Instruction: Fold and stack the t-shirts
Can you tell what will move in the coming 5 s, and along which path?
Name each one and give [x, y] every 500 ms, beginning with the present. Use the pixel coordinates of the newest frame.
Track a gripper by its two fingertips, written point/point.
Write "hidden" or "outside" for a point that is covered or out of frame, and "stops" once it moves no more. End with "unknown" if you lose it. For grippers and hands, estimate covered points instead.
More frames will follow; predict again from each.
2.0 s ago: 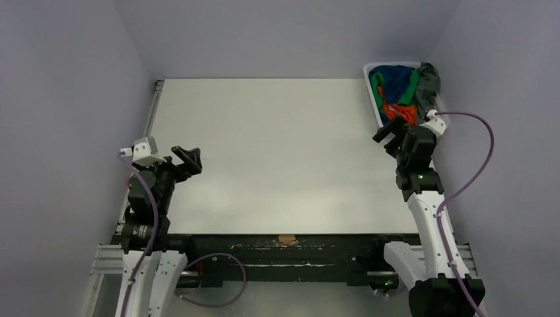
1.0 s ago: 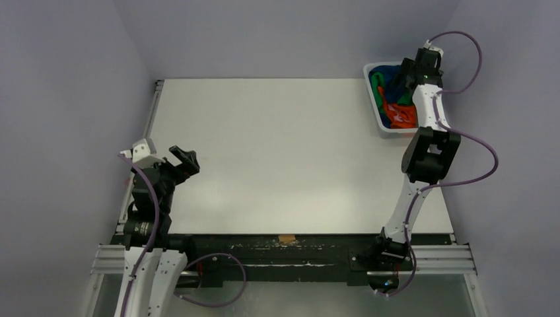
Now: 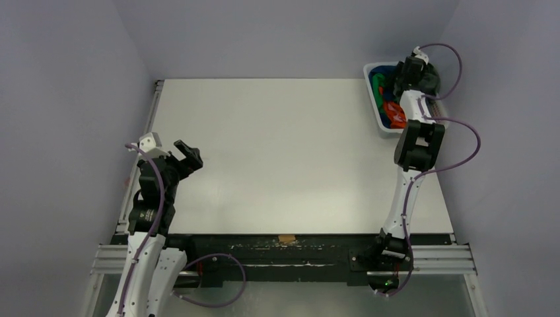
dark blue t-shirt: [395, 83] [394, 81] [395, 69] [381, 57] [330, 68] [302, 135] [294, 166] stops
robot's left gripper: [173, 162]/[196, 150] [174, 162]/[196, 150] [174, 160]/[196, 148] [175, 160]/[197, 149] [176, 161]/[198, 151] [181, 174]/[201, 161] [214, 172]/[233, 160] [239, 154]/[257, 148] [252, 153]/[258, 151] [251, 152]/[251, 152] [246, 149]/[246, 149]
robot's right gripper: [390, 79]/[395, 81] [393, 73]/[394, 73] [407, 51]/[407, 51] outside outside [322, 66]/[323, 66] [339, 139]/[364, 143] [352, 144]/[374, 153] [355, 152]/[375, 163] [353, 155]/[371, 164] [348, 160]/[348, 160]

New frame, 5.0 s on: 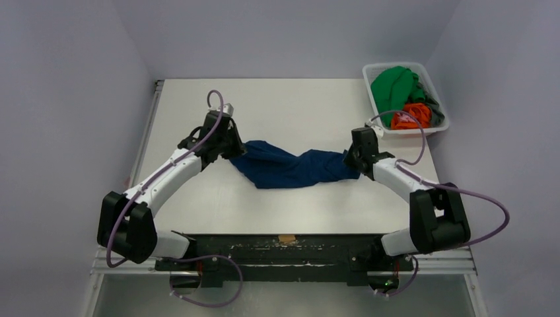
dark blue t-shirt: [292, 166] [296, 151] [274, 175] [281, 179] [284, 172] [269, 155] [269, 160] [269, 160] [269, 155] [269, 145] [269, 145]
robot's left gripper: [246, 150]/[246, 150] [205, 136]/[205, 136] [151, 157]/[151, 157] [125, 170]/[125, 170] [138, 130]/[138, 130] [203, 108]/[208, 106] [196, 110]/[220, 101] [216, 176]/[236, 165] [229, 167]/[248, 156] [228, 150]/[247, 139] [202, 200]/[221, 186]
robot's right gripper: [348, 159]/[348, 159] [377, 118]/[377, 118] [399, 121]/[399, 121] [435, 121]/[435, 121] [397, 74]/[397, 74] [323, 81]/[324, 81] [316, 90]/[337, 91] [301, 158]/[319, 159] [296, 151]/[314, 154] [303, 136]/[322, 141] [323, 145]/[345, 151]

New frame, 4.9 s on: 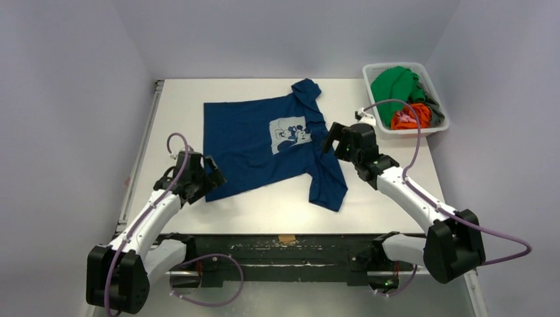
dark blue t-shirt: [269, 145] [269, 145] [269, 145] [269, 144] [268, 144] [266, 143] [266, 137] [239, 143] [276, 179] [290, 178] [282, 173]
robot's left gripper: [204, 194]/[224, 180] [208, 199]/[218, 192] [219, 193]/[219, 193] [214, 186]/[214, 186] [212, 189]/[212, 189] [211, 189]/[211, 189] [200, 151]/[200, 151] [132, 113]/[132, 113] [94, 138]/[94, 138] [146, 115]/[146, 115] [196, 121]/[196, 121]
robot's right gripper: [323, 142]/[344, 149] [325, 147]/[346, 154] [329, 150]/[350, 158] [334, 178]/[353, 185] [329, 204]/[341, 206] [332, 201]/[332, 201] [325, 132]/[325, 132] [373, 78]/[373, 78] [473, 74]/[473, 74] [398, 54]/[398, 54] [343, 89]/[343, 89]

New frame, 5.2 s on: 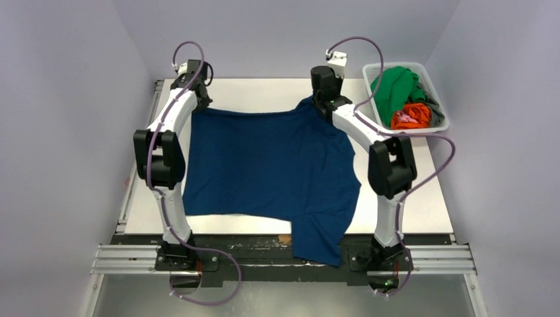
dark blue t-shirt: [278, 171] [277, 166] [277, 166] [279, 162] [282, 155] stops
robot's left gripper: [200, 107]/[200, 107] [193, 111]/[212, 98] [208, 144]/[227, 131] [219, 154]/[237, 141] [227, 131]/[243, 118] [213, 135]/[231, 120] [202, 206]/[217, 190] [208, 193]/[208, 193] [199, 190]/[199, 190] stops
robot's right gripper: [335, 83]/[335, 83] [315, 89]/[334, 94] [307, 113]/[326, 118] [313, 123]/[332, 130] [316, 97]/[332, 107] [329, 110]/[347, 120] [337, 141]/[357, 151] [337, 140]/[356, 149] [318, 170]/[339, 173] [322, 224]/[336, 221] [327, 227]/[327, 227]

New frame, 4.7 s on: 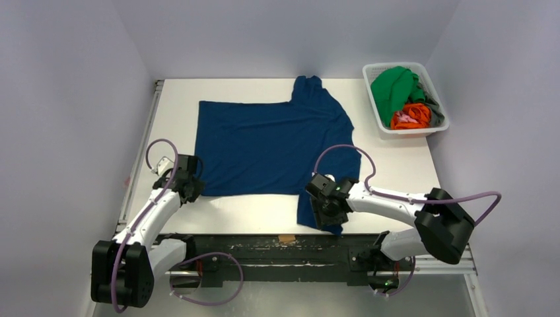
robot's left gripper: [198, 190]/[198, 190] [195, 196]/[195, 196] [195, 202]/[195, 202] [198, 184]/[198, 184] [198, 164]/[198, 164] [194, 155]/[203, 144] [195, 155]/[211, 137] [201, 167]/[218, 149] [206, 161]/[222, 144] [229, 161]/[245, 147] [235, 184]/[251, 170]
robot's right gripper: [322, 227]/[333, 225] [333, 239]/[333, 239] [327, 227]/[327, 227] [332, 178]/[332, 178] [333, 150]/[333, 150] [320, 119]/[327, 118] [310, 131]/[333, 130] [295, 138]/[314, 139] [291, 123]/[311, 125] [309, 152]/[330, 157] [322, 171]/[343, 178]

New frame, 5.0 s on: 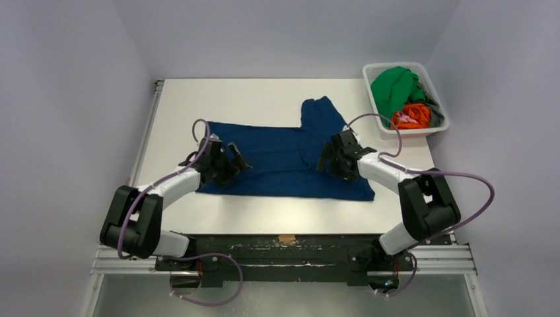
dark blue t-shirt: [288, 158] [294, 172] [297, 181] [297, 182] [297, 182] [297, 182] [297, 182] [299, 182] [302, 181] [305, 182] [310, 182]
robot's left gripper: [234, 182]/[251, 168] [240, 207]/[255, 192] [238, 210]/[254, 194] [223, 202]/[242, 188] [203, 164]/[221, 147] [208, 151]/[223, 138] [211, 148]/[224, 138] [210, 151]/[223, 140] [210, 155]/[223, 144] [218, 154]/[230, 145] [221, 151]/[232, 143]
robot's right gripper: [321, 170]/[342, 177] [328, 180]/[350, 187] [333, 189]/[354, 197] [335, 184]/[357, 192] [334, 178]/[357, 185] [333, 175]/[356, 181] [334, 172]/[357, 179] [333, 185]/[356, 192] [341, 178]/[363, 188] [345, 180]/[367, 190] [351, 178]/[372, 190]

